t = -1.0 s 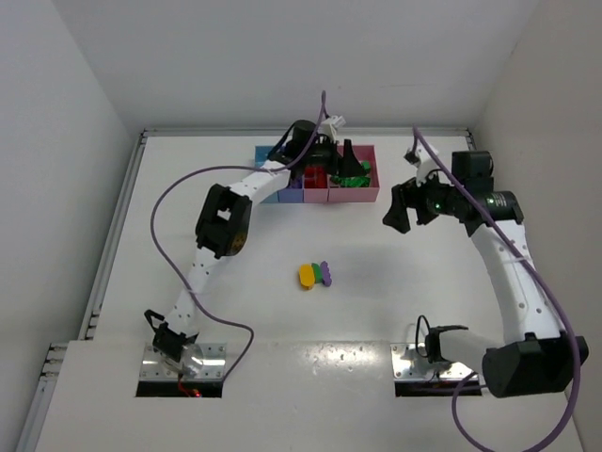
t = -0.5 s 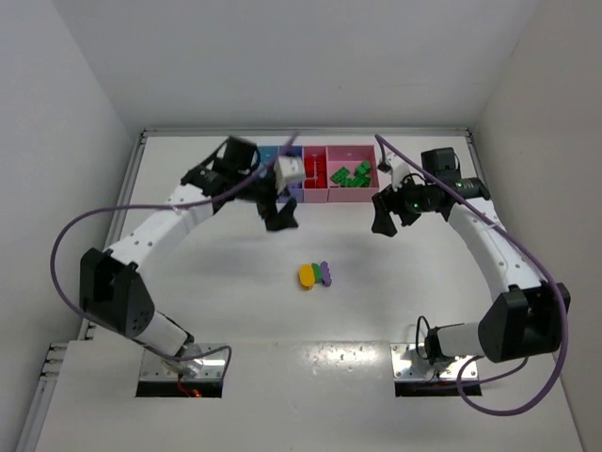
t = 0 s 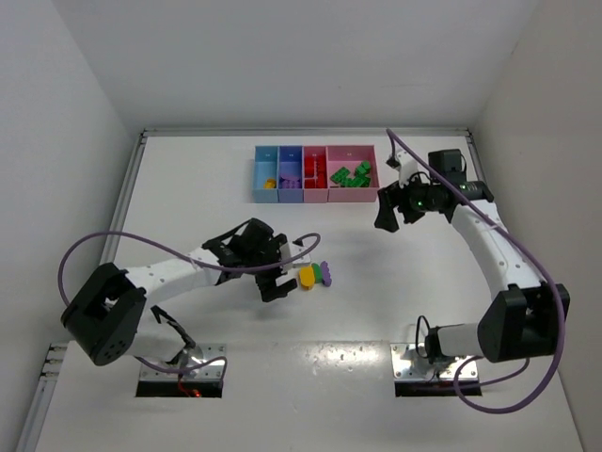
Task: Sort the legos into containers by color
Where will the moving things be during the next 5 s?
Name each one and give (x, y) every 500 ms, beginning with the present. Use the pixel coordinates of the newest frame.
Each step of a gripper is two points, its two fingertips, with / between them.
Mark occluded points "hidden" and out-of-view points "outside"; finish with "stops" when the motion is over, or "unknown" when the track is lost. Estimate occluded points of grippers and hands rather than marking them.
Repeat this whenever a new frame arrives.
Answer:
yellow lego brick: (307, 276) (307, 276) (307, 276) (308, 267) (310, 250) (312, 235) (313, 229) (288, 225) (259, 198) (276, 170) hidden
green lego brick: (317, 273) (317, 273) (317, 273) (318, 266) (319, 250) (321, 232) (324, 223) (328, 201) (318, 174) (328, 178) (341, 177)
purple lego brick: (325, 274) (325, 274) (325, 274) (326, 266) (328, 248) (331, 230) (335, 222) (338, 201) (328, 173) (339, 177) (353, 176)
robot's left gripper: (281, 264)/(287, 295) (300, 261)/(306, 291) (308, 259)/(313, 288) (310, 264)/(313, 284) (309, 234)/(317, 255) (309, 226)/(319, 247) (312, 218)/(323, 238) (281, 217)/(294, 236) (250, 197)/(268, 206) (273, 160)/(292, 165) (257, 161)/(277, 163)
robot's right gripper: (376, 223)/(397, 210) (383, 222)/(406, 209) (384, 222)/(407, 210) (377, 223)/(399, 214) (346, 226)/(357, 230) (329, 220)/(335, 224) (330, 222)/(331, 224) (342, 197)/(343, 199) (323, 174)/(325, 175) (342, 177)/(345, 177) (353, 179)/(356, 179)

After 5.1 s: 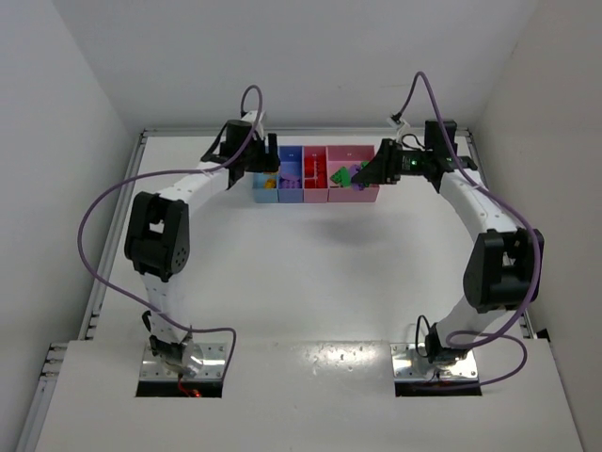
green lego brick: (344, 177) (328, 182) (313, 183) (308, 186) (319, 176) (345, 155) (349, 166) hidden hidden hidden (351, 161)
purple lego brick: (357, 176) (340, 180) (324, 181) (348, 172) (382, 168) (403, 182) (396, 190) (345, 176) (292, 161) (292, 167) (292, 169)
robot's left gripper: (257, 161)/(279, 162) (273, 164)/(288, 164) (311, 185)/(311, 186) (311, 186)/(312, 187) (309, 185)/(311, 185) (346, 160)/(352, 162) (341, 157)/(356, 160) (222, 103)/(247, 102) (174, 150)/(201, 143) (172, 150)/(199, 142) (206, 159)/(236, 157)
robot's right gripper: (353, 179)/(356, 179) (341, 184)/(344, 184) (318, 184)/(319, 184) (321, 184)/(322, 184) (387, 164)/(390, 165) (401, 183)/(407, 182) (396, 192)/(403, 191) (322, 168)/(328, 166) (290, 162)/(298, 160) (286, 163)/(301, 160) (307, 148)/(327, 142)

